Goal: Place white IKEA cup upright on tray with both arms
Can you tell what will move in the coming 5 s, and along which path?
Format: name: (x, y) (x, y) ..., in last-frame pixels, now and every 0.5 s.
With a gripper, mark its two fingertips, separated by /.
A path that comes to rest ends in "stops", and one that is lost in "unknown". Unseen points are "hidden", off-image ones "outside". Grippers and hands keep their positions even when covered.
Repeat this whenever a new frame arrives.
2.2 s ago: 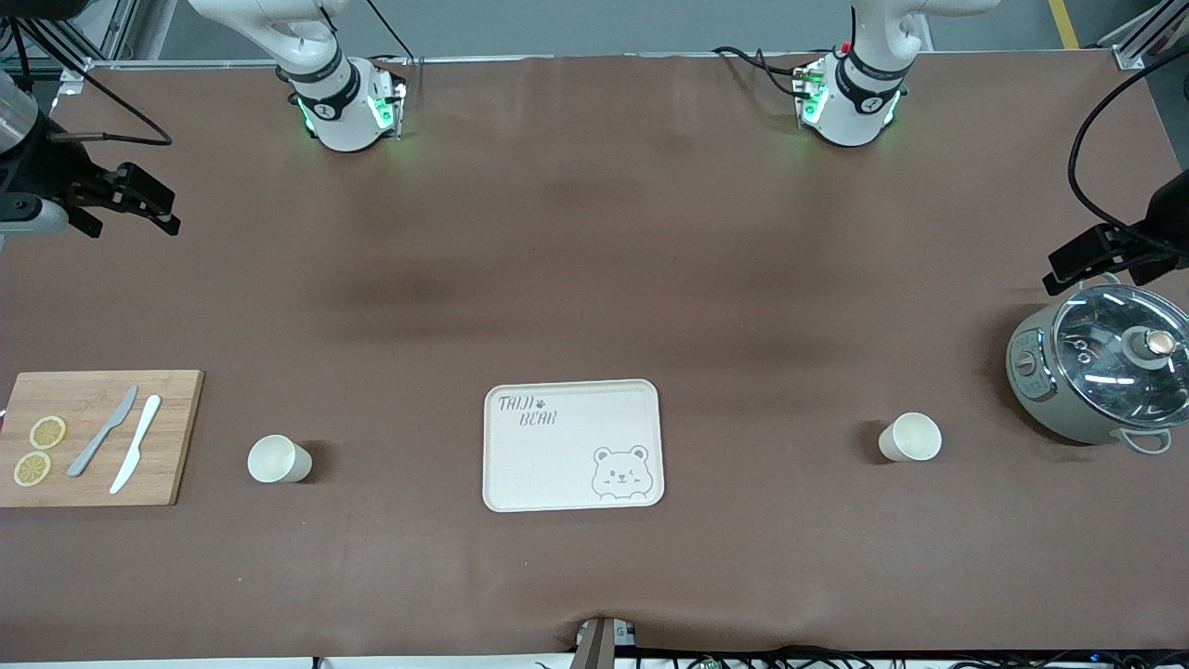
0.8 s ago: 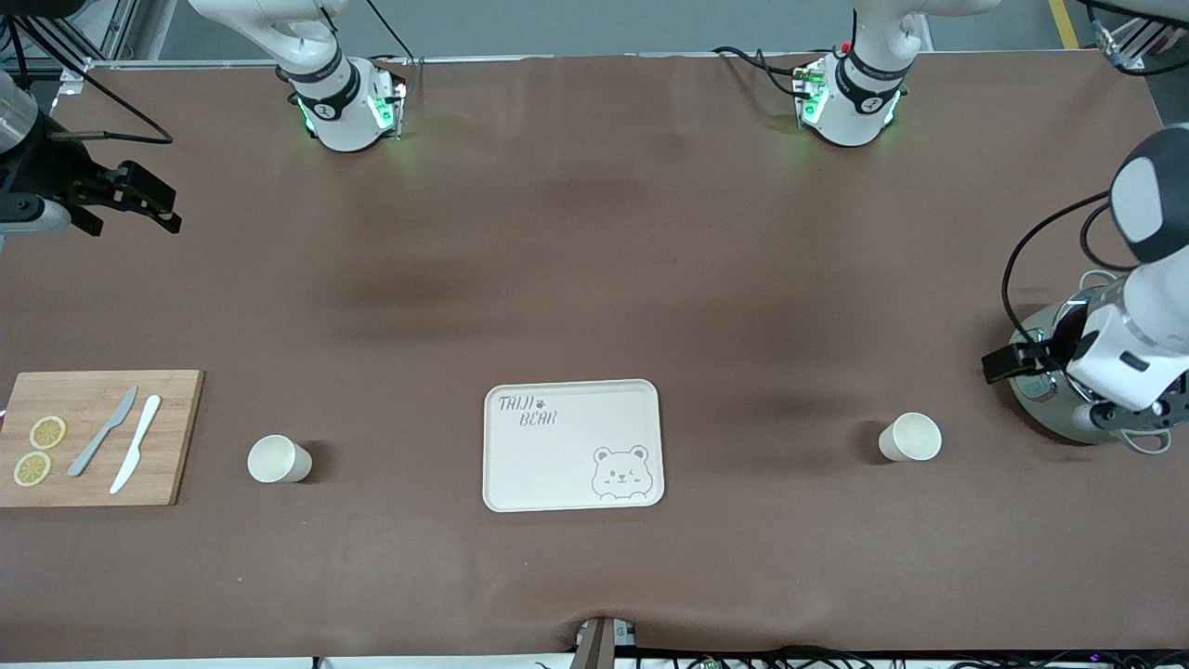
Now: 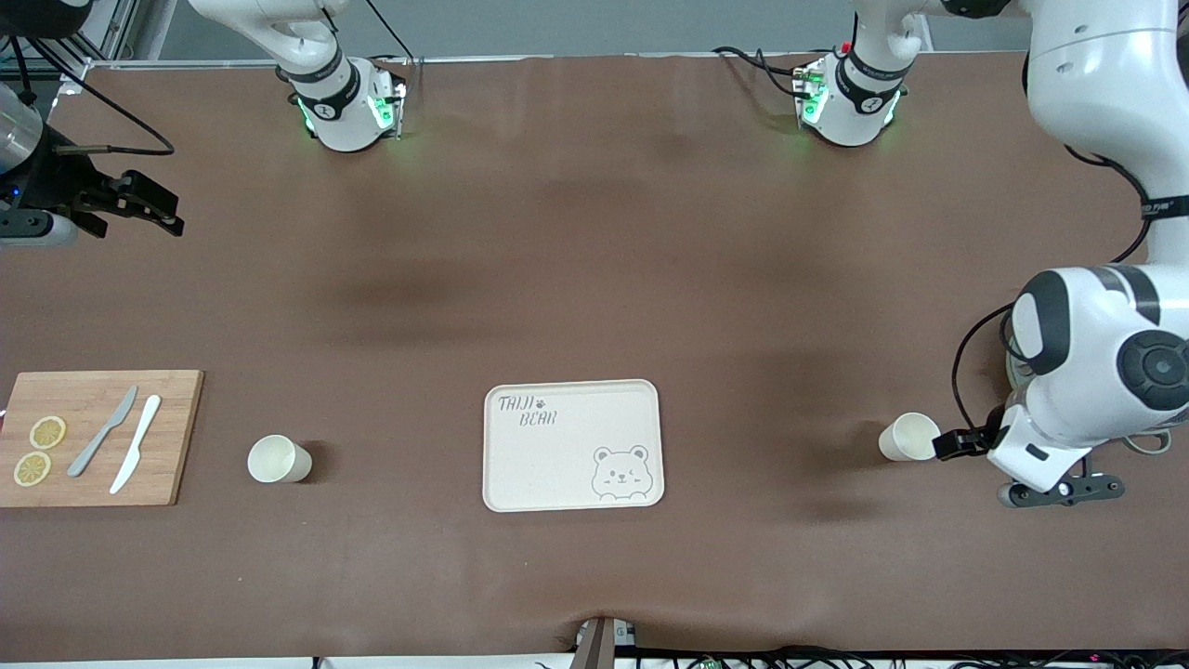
white cup: (910, 437) (910, 437) (910, 437) (910, 437) (909, 444) (912, 452) (910, 467) (876, 476) (817, 475) (755, 466) (696, 446)
robot's left gripper: (945, 455)/(1006, 447) (923, 454)/(980, 448) (910, 448)/(964, 442) (909, 446)/(956, 441) (928, 445)/(937, 444) (932, 448)/(934, 447) (938, 467)/(940, 466) (898, 472)/(900, 471) (833, 470)/(834, 469) (767, 455)/(768, 454) (708, 434)/(709, 432)
robot's right gripper: (109, 232)/(180, 230) (108, 236)/(178, 235) (109, 238)/(179, 237) (115, 245)/(185, 244) (143, 297)/(212, 296) (166, 372)/(230, 373) (164, 405)/(224, 406) (184, 436)/(240, 438) (193, 454)/(247, 455) (206, 459)/(259, 459) (225, 459)/(276, 459)

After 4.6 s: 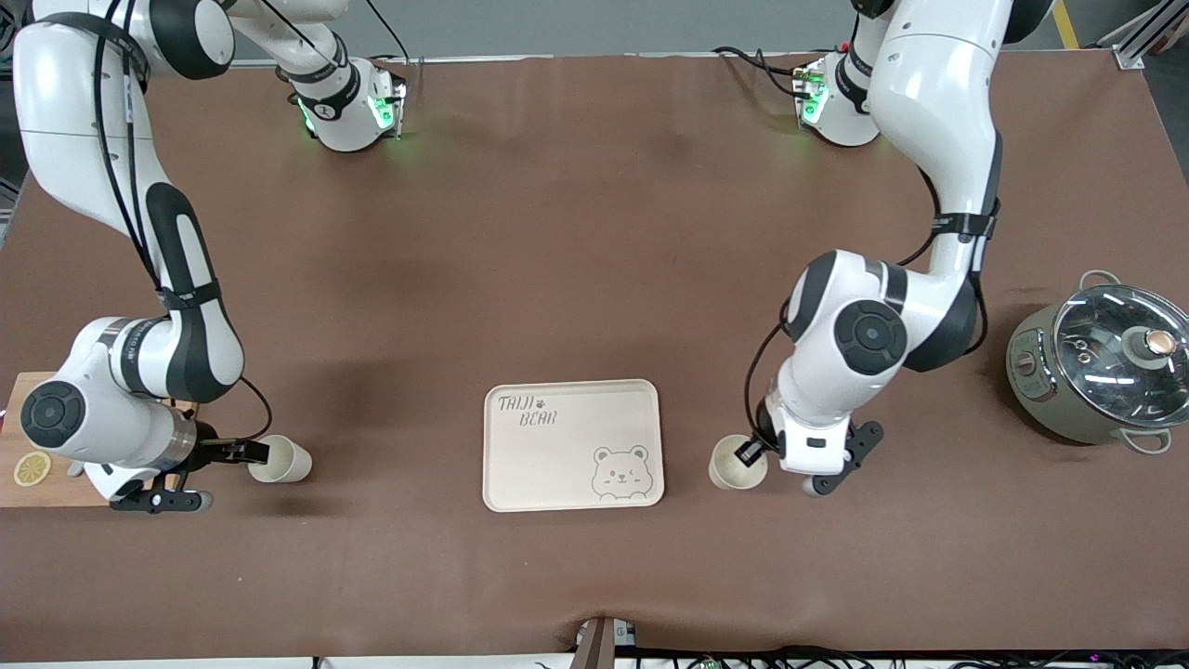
white cup: (738, 463) (680, 440) (639, 423) (624, 414) stops
white cup: (279, 459) (279, 459) (279, 459) (280, 459) (320, 451) (384, 441) (455, 433) (490, 432) (509, 432) (526, 433) (526, 433)
robot's left gripper: (750, 450)/(752, 449) (691, 428)/(693, 427) (653, 412)/(654, 411) (635, 404)/(637, 402) (630, 404)/(636, 398) (619, 424)/(651, 395) (648, 447)/(689, 412) (727, 443)/(775, 408) (807, 423)/(864, 393) (903, 398)/(969, 376) (974, 378)/(1045, 362)
robot's right gripper: (211, 458)/(262, 458) (231, 459)/(275, 460) (259, 461)/(263, 461) (261, 462)/(263, 462) (293, 448)/(295, 448) (365, 435)/(366, 436) (443, 423)/(444, 424) (495, 427)/(497, 428) (508, 429)/(510, 430) (511, 427)/(514, 429) (496, 420)/(527, 436)

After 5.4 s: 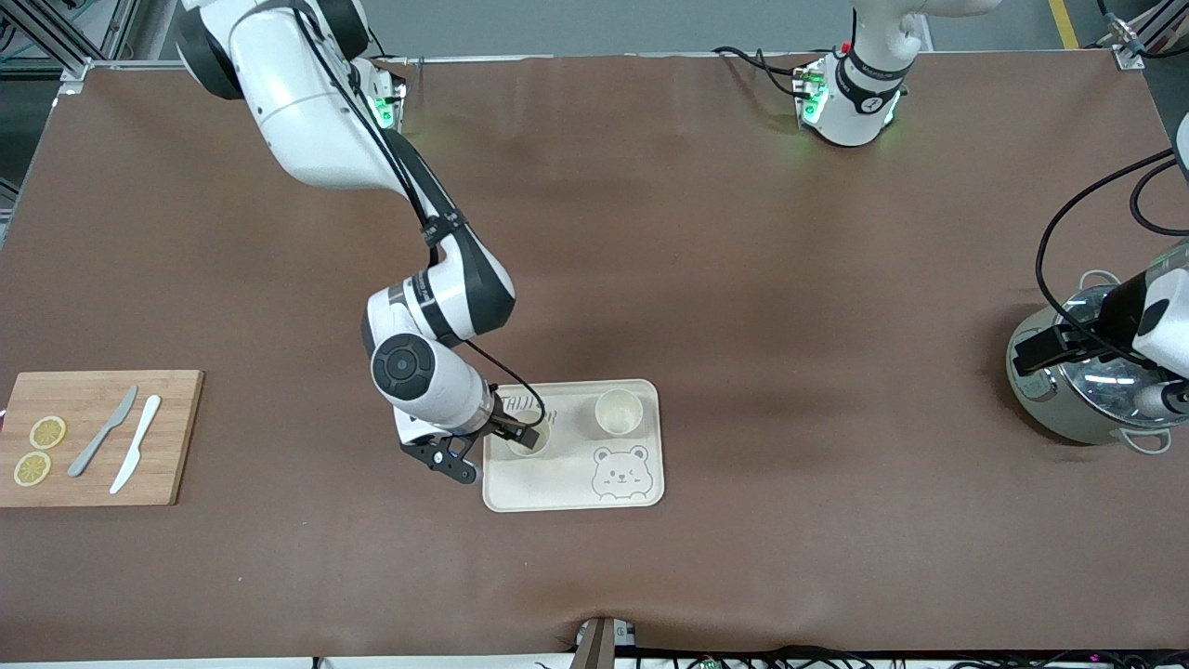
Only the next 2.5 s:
robot's right gripper: (481, 415)/(526, 437) (424, 342)/(481, 364) (327, 253)/(390, 267) (171, 213)/(240, 216) (46, 218)/(118, 217) (41, 222)/(113, 221)

